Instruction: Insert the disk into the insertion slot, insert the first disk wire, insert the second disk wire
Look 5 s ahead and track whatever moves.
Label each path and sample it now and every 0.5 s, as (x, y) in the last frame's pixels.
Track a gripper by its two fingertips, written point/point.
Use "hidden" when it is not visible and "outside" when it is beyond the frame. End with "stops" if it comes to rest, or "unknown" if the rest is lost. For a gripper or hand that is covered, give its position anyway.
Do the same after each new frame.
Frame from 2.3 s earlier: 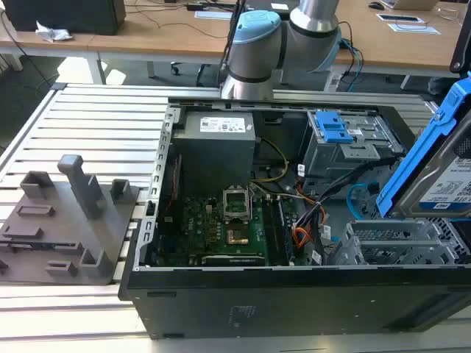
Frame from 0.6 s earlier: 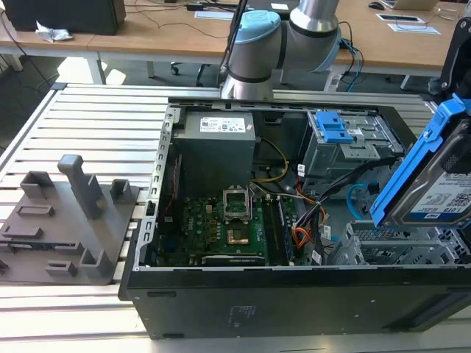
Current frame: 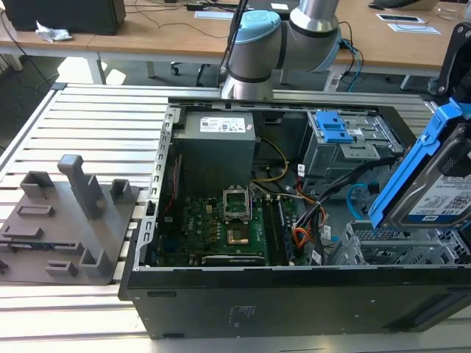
hard disk in blue caddy: (453, 168) (452, 170) (449, 173) (447, 178) (443, 174) (439, 172) (436, 173) (433, 173) (429, 176) (425, 182) (425, 183)
gripper: (436, 149)/(452, 169) (434, 152)/(450, 172) (431, 157)/(446, 176) (428, 160)/(443, 180) (425, 158)/(440, 177) (419, 149)/(432, 167) (417, 149)/(430, 167) (413, 154)/(426, 172) (411, 158)/(423, 176) (407, 164)/(419, 182) (408, 166)/(420, 183)

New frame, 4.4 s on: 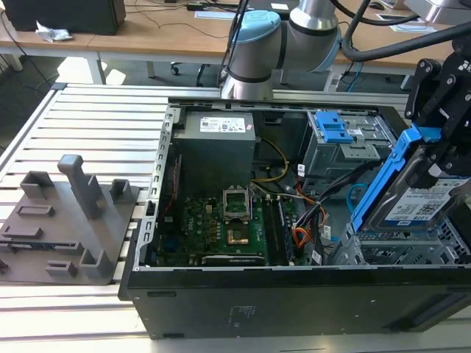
hard disk in blue caddy: (425, 182) (425, 183) (425, 185) (425, 187) (424, 188) (423, 188) (423, 188) (419, 193) (416, 198) (414, 201) (411, 204)
gripper: (408, 163)/(419, 181) (409, 165)/(420, 183) (408, 167)/(420, 185) (407, 169)/(419, 187) (406, 171)/(418, 189) (405, 171)/(416, 189) (405, 171)/(416, 189) (402, 176)/(413, 194) (399, 180)/(409, 198) (397, 183)/(407, 201) (395, 186)/(405, 203)

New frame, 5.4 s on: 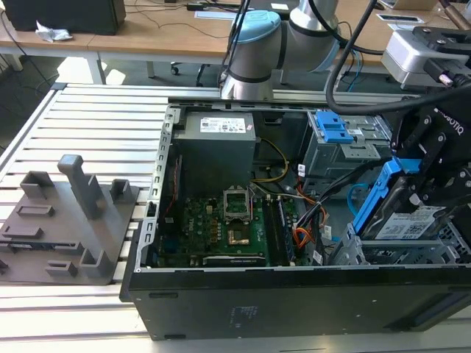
hard disk in blue caddy: (409, 207) (409, 207) (405, 214) (378, 251) stops
gripper: (393, 188)/(403, 206) (393, 188)/(403, 206) (393, 188)/(403, 207) (392, 186)/(405, 209) (392, 187)/(404, 208) (397, 197)/(398, 198) (397, 198)/(398, 198) (402, 197)/(402, 198) (414, 197)/(414, 198) (416, 199)/(417, 199) (414, 203)/(414, 203)

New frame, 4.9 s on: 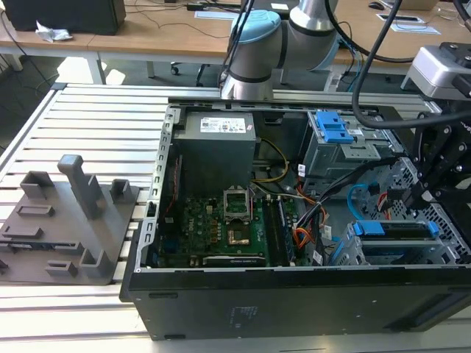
gripper: (414, 202)/(415, 202) (412, 206)/(412, 206) (409, 209)/(410, 209) (410, 209)/(410, 209) (410, 209)/(410, 209) (410, 209)/(410, 209) (408, 207)/(411, 212) (405, 201)/(415, 218) (398, 189)/(408, 205) (392, 178)/(400, 193) (392, 177)/(401, 191)

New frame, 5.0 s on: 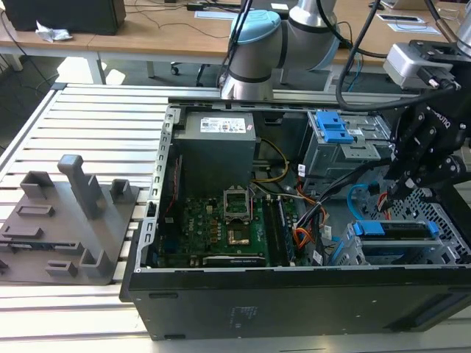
black power connector with red and orange wires: (391, 199) (391, 199) (391, 199) (391, 199) (391, 199) (391, 199) (391, 199) (393, 202) (395, 206) (397, 210) (398, 211)
gripper: (392, 177)/(401, 191) (390, 178)/(398, 193) (389, 180)/(395, 194) (391, 185)/(397, 199) (391, 185)/(397, 199) (393, 190)/(395, 194) (393, 190)/(395, 194) (395, 193)/(397, 197) (399, 200)/(401, 204) (402, 206)/(404, 210) (405, 207)/(407, 212)

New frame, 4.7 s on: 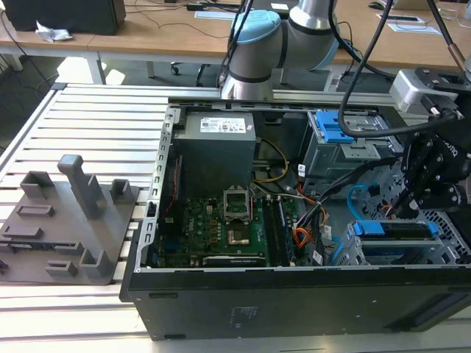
gripper: (403, 207)/(405, 211) (405, 208)/(407, 212) (407, 209)/(409, 214) (407, 211)/(409, 216) stops

